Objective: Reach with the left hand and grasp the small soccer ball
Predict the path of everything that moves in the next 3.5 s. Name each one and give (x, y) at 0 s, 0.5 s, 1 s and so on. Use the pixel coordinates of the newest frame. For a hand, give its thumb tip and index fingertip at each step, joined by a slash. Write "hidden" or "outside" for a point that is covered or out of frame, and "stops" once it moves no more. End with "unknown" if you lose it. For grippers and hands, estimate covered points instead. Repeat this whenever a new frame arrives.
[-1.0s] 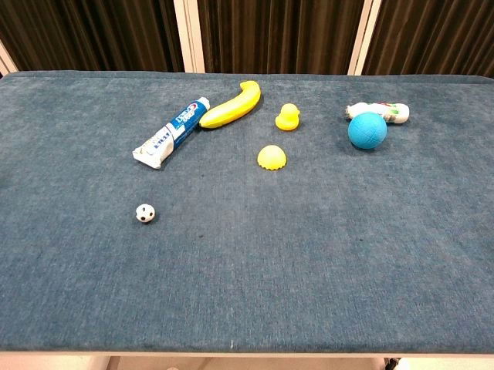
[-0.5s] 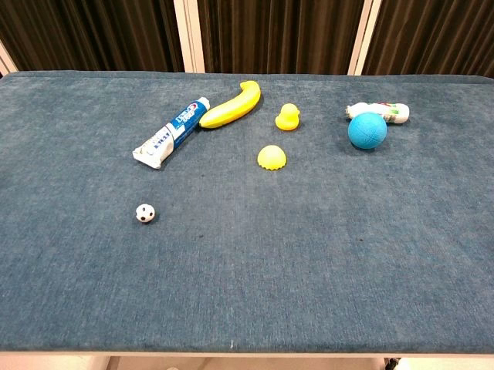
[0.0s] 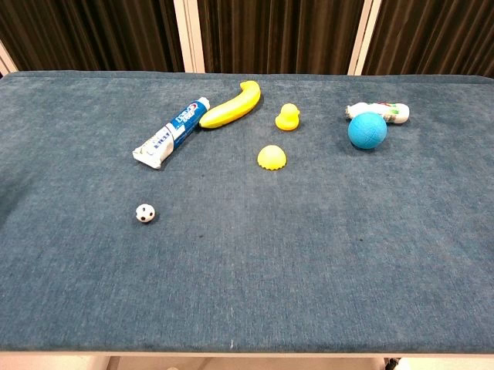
left robot hand: outside (20, 187)/(38, 121) (69, 216)/(95, 156) (107, 236)/(130, 187) (133, 232)/(147, 199) (145, 228)/(153, 204) (146, 222)/(151, 206) (144, 220)/(148, 206)

